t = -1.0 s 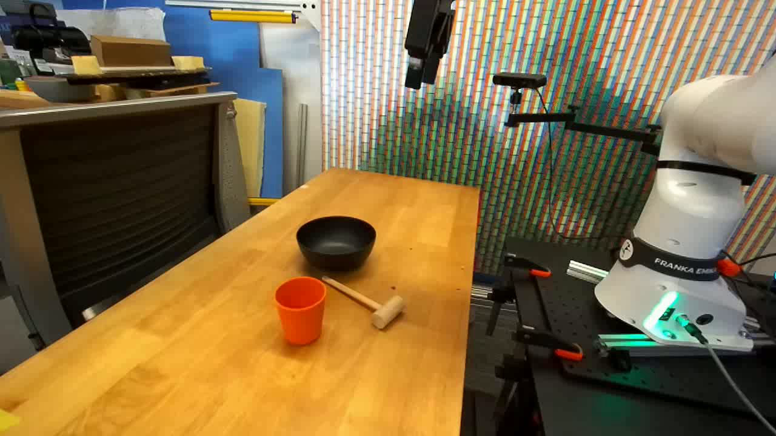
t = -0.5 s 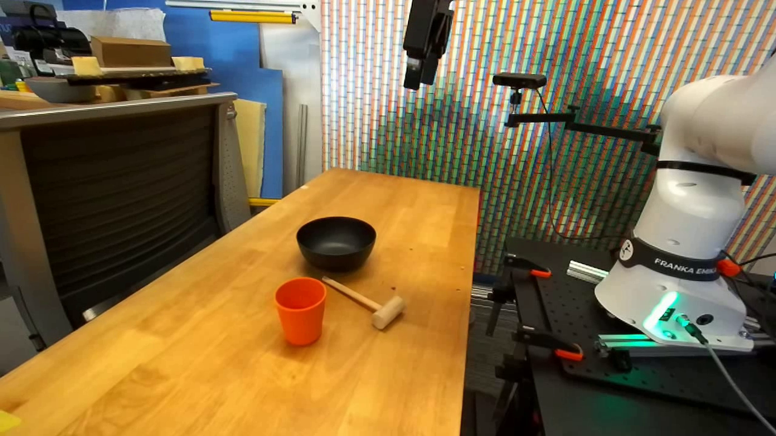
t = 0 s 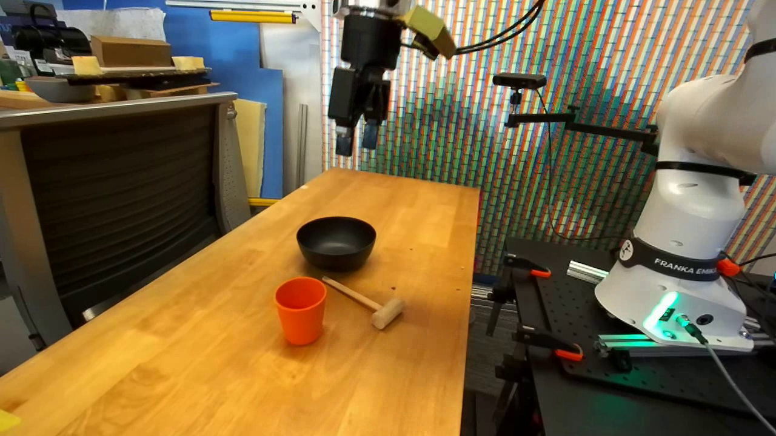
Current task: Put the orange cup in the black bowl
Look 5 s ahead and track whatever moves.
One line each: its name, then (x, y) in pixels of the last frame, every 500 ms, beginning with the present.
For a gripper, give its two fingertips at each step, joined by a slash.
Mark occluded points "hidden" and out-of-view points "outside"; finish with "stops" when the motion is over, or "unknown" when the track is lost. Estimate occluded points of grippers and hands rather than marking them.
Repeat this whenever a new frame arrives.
orange cup: (301, 310) (301, 310) (301, 310) (300, 310) (297, 312) (296, 311) (288, 204) (323, 192) (323, 234) (325, 239) (327, 239)
gripper: (367, 149)/(344, 156) (326, 219)/(297, 237) (322, 264)/(294, 291) (331, 269)/(306, 294) (322, 298)/(313, 308) (315, 302)/(313, 304) (304, 191)/(301, 192) (342, 191)/(340, 191) (342, 237)/(337, 238) (330, 214)/(301, 215) (351, 151)/(314, 149)

